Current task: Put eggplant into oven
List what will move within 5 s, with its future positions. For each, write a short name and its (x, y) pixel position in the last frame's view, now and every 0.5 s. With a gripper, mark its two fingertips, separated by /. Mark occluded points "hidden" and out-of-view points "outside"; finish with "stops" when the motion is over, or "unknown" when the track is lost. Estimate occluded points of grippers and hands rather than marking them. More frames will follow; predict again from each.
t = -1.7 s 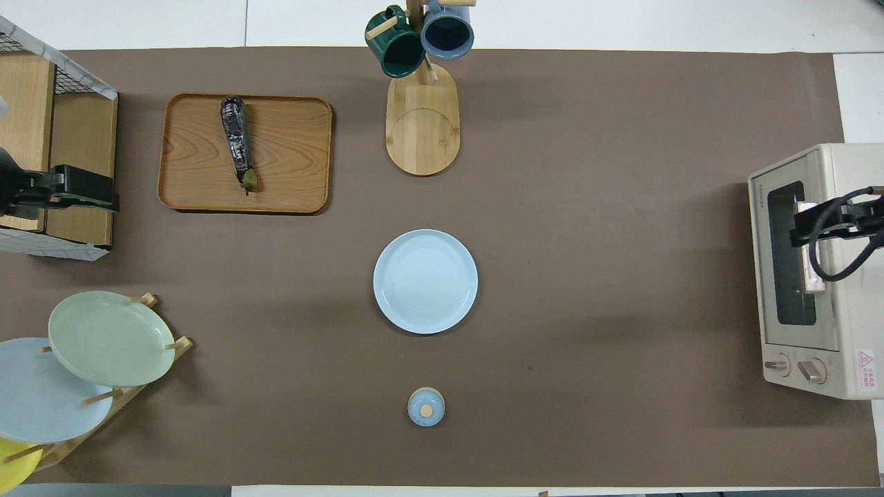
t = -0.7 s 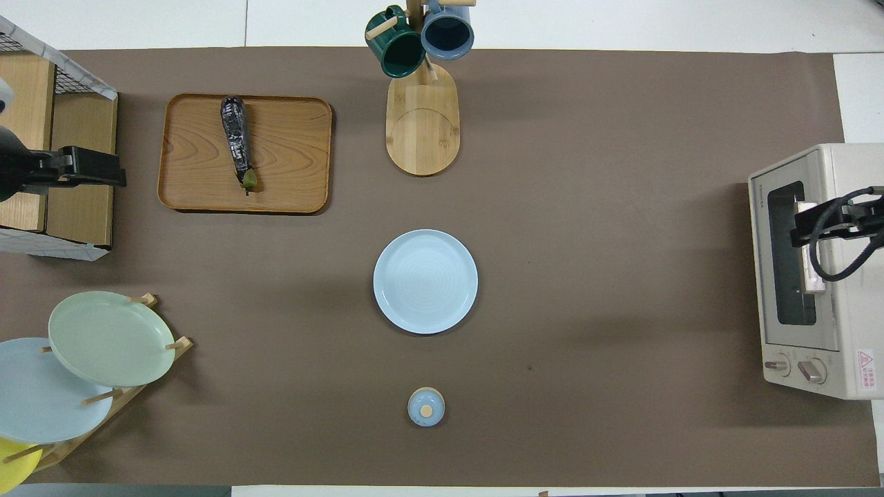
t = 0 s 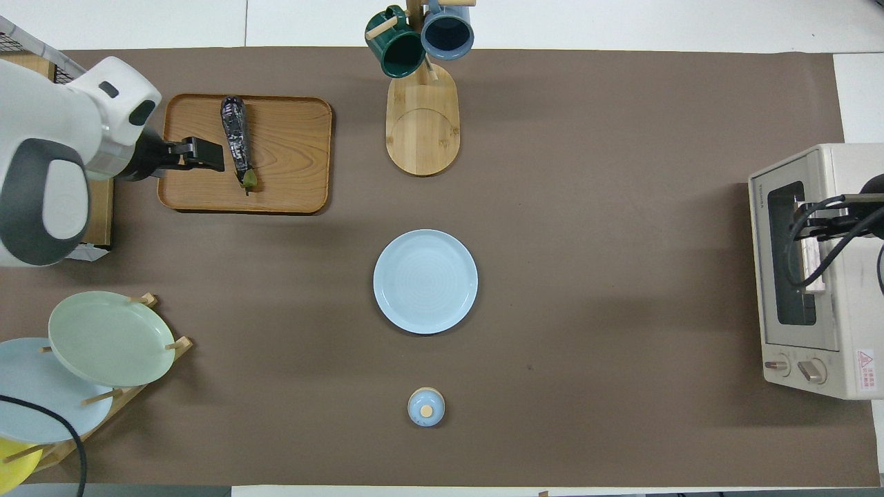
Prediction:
dark purple eggplant: (238, 142) (238, 142) (238, 142) (238, 142) (249, 142) (250, 143) (290, 173) (367, 232) (402, 265) (412, 273) (412, 273)
oven door with glass window: (794, 253) (794, 253) (777, 253) (757, 253) (722, 257) (716, 260) stops
robot's left gripper: (229, 160)/(176, 166) (250, 151)/(203, 160) (263, 149)/(225, 155) (260, 152)/(223, 155) (253, 156)/(237, 157) (256, 155)/(242, 156) (274, 177)/(257, 178) (394, 250)/(378, 252) (416, 277)/(401, 279) (415, 268)/(383, 273) (301, 210)/(245, 218)
robot's right gripper: (811, 234)/(799, 234) (809, 244)/(809, 244) (805, 253)/(804, 253) (738, 250)/(737, 250) (673, 246)/(673, 246) (660, 241)/(659, 241) (623, 218)/(617, 217) (639, 222)/(593, 215) (639, 220)/(588, 214) (636, 220)/(584, 214) (589, 215)/(534, 212)

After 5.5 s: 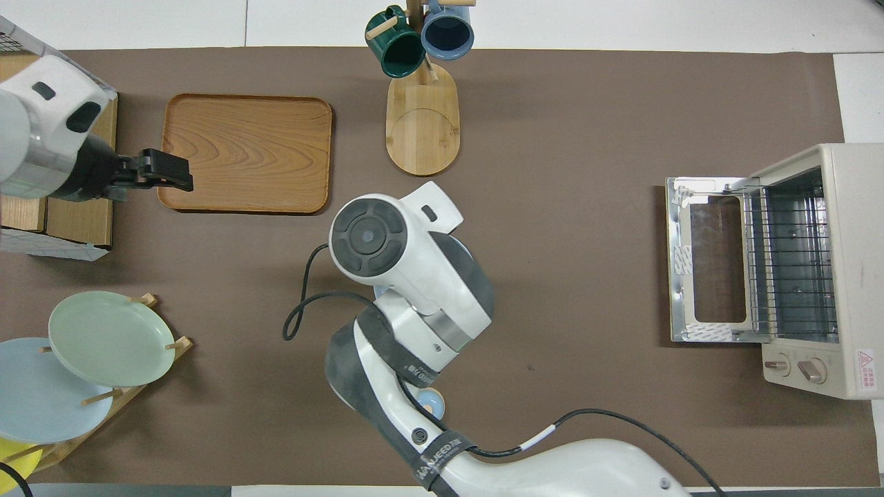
dark purple eggplant: hidden hidden (412, 273) (437, 264) (483, 246) (535, 225) hidden hidden hidden hidden hidden
light blue plate: (425, 282) (425, 282) (425, 282) (449, 270) (496, 253) (552, 235) hidden (775, 240) (786, 246) hidden hidden
robot's left gripper: (191, 182)/(129, 192) (94, 201)/(20, 208) (95, 248)/(21, 255) (89, 202)/(12, 208) (108, 201)/(33, 205) (109, 234)/(34, 238) stops
robot's right gripper: (442, 252)/(388, 247) (407, 270)/(356, 267) (394, 287)/(351, 286) (386, 286)/(381, 286) (438, 255)/(437, 255) (591, 223)/(589, 223) (706, 234)/(704, 235) (738, 253)/(736, 253) (745, 260)/(727, 264) (717, 228)/(699, 233) (659, 238)/(658, 238)

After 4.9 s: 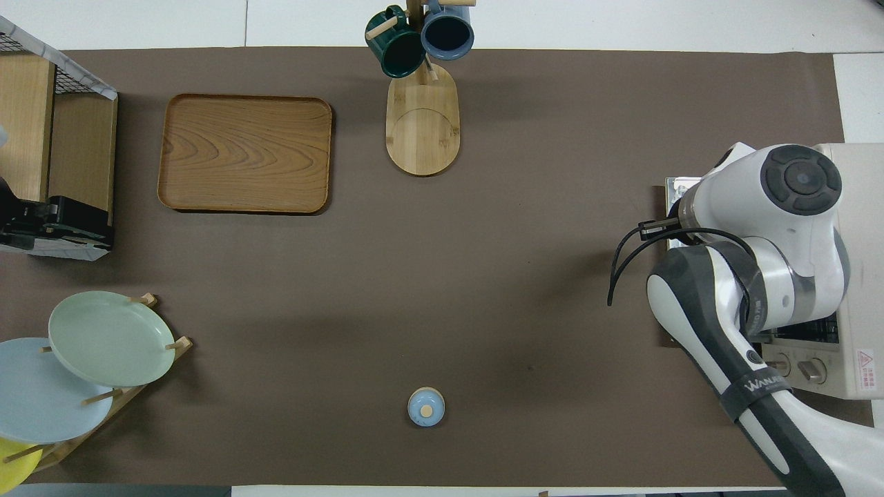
oven door with glass window: (716, 260) (716, 260) (716, 260) (729, 257) (758, 254) (785, 253) (794, 253) stops
robot's right gripper: (662, 232)/(662, 232) (655, 249)/(655, 249) (660, 253)/(660, 253) (677, 248)/(677, 248) (761, 237)/(761, 237) (805, 253)/(804, 253) (807, 251)/(806, 251) (841, 239)/(814, 243) (877, 231)/(805, 243) (881, 232)/(807, 243) outside/(812, 235)

